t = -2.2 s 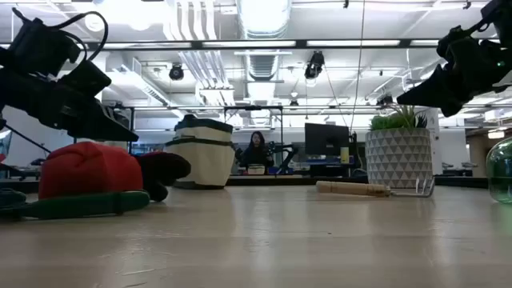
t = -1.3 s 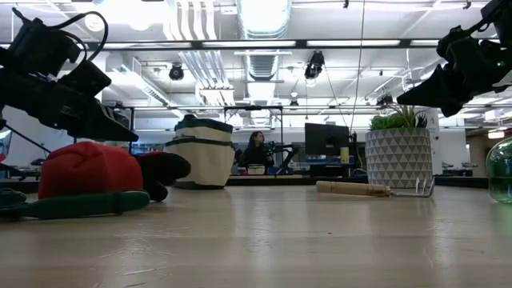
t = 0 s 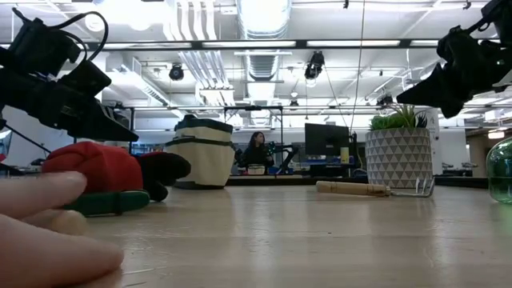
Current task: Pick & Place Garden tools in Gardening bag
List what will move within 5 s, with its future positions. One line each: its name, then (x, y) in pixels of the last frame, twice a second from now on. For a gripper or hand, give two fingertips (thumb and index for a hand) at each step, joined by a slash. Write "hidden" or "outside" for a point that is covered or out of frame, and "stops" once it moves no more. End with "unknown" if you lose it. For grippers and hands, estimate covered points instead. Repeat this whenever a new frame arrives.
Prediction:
garden tool with rounded wooden handle: (38, 226) (54, 220) stops
human hand: (121, 256)/(84, 182) (120, 256)/(97, 176) outside outside outside outside outside outside outside outside outside
robot's left gripper: (134, 145)/(134, 144) (134, 145)/(134, 144) (134, 145)/(134, 145) (134, 145)/(134, 144) (134, 145)/(134, 145) (134, 145)/(134, 144) (134, 145)/(134, 144) (144, 125)/(143, 124) (163, 69)/(162, 65) (201, 56)/(202, 53) (205, 95)/(208, 94)
robot's right gripper: (397, 101)/(397, 101) (397, 101)/(397, 101) (390, 66)/(390, 66) (387, 47)/(387, 47) (344, 26)/(344, 26) (341, 48)/(341, 48) (359, 48)/(359, 49) (371, 43)/(371, 43) stops

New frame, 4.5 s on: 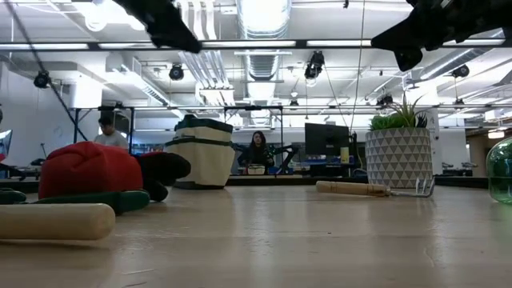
beige and green gardening bag: (200, 154) (200, 154) (200, 154) (200, 154) (200, 154) (200, 154) (202, 153) (211, 151) (222, 144) (236, 139) (240, 136)
robot's left gripper: (201, 56)/(202, 53) (205, 95)/(208, 94) (202, 118)/(205, 117) (205, 120)/(208, 118) (207, 125)/(211, 124) (207, 130)/(209, 128) (210, 134)/(211, 134) (222, 127)/(222, 127) (229, 114)/(229, 114) (252, 86)/(252, 86) (259, 99)/(259, 99)

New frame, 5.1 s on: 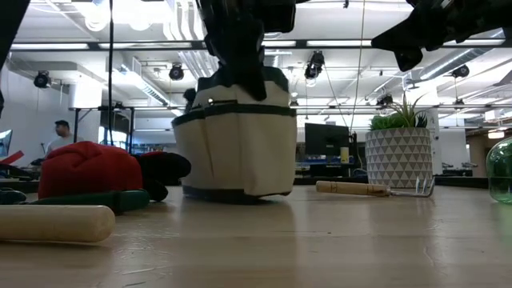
beige and green gardening bag: (237, 135) (250, 126) (260, 121) (262, 124) (264, 127) (266, 130) stops
robot's left gripper: (260, 97)/(260, 96) (276, 70)/(276, 70) (292, 64)/(292, 64) (290, 69)/(290, 69) (302, 72)/(302, 72) (305, 76)/(305, 75) (308, 78)/(305, 69) (316, 60)/(309, 38) (278, 34)/(266, 13) (250, 69)/(242, 66) (236, 90)/(232, 88)

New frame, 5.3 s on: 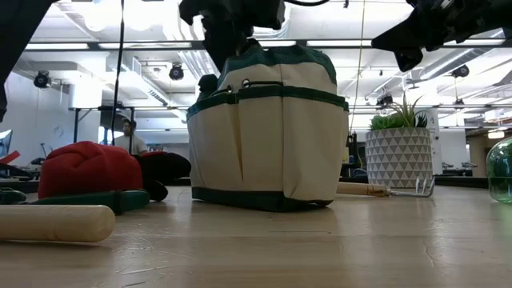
robot's left gripper: (235, 91)/(234, 91) (232, 106)/(232, 106) (230, 112)/(230, 112) (236, 112)/(236, 112) (231, 110)/(231, 110) (228, 114)/(228, 114) (225, 97)/(225, 97) (238, 68)/(236, 67) (245, 81)/(232, 74) (237, 99)/(223, 93) (231, 104)/(224, 101)

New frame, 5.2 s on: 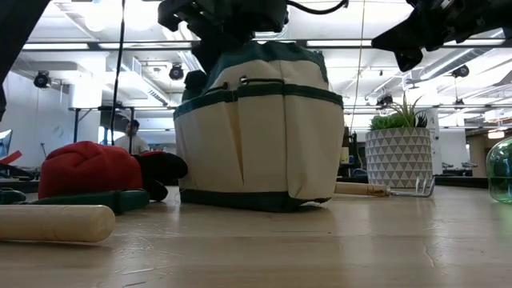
robot's left gripper: (228, 103)/(227, 103) (242, 89)/(241, 88) (240, 81)/(239, 80) (239, 51)/(239, 50) (235, 41)/(234, 40) (248, 44)/(247, 44) (248, 41)/(248, 41) (250, 38)/(250, 39) (239, 13)/(239, 13) (226, 27)/(226, 28) (211, 16)/(211, 17)
robot's right gripper: (371, 44)/(371, 44) (371, 44)/(371, 44) (371, 44)/(371, 44) (371, 44)/(371, 44) (371, 44)/(371, 44) (371, 44)/(371, 44) (371, 44)/(371, 44) (371, 45)/(371, 45) (369, 65)/(369, 65) (369, 66)/(369, 66) (372, 75)/(372, 75)

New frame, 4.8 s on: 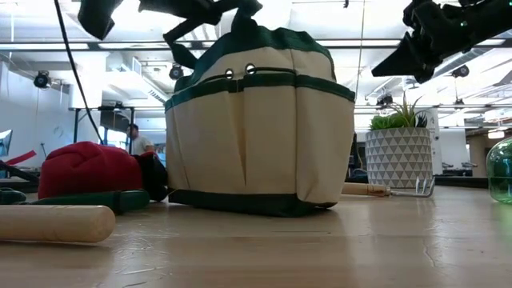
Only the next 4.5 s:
beige and green gardening bag: (260, 121) (252, 121) (250, 120) (258, 119) (257, 119) (252, 118) (245, 115) stops
robot's left gripper: (219, 17)/(219, 17) (201, 20)/(201, 21) (203, 28)/(203, 29) (218, 4)/(218, 5) outside outside/(192, 1) outside outside outside outside
robot's right gripper: (372, 74)/(372, 74) (372, 76)/(372, 76) (369, 65)/(369, 65) (367, 62)/(367, 62) stops

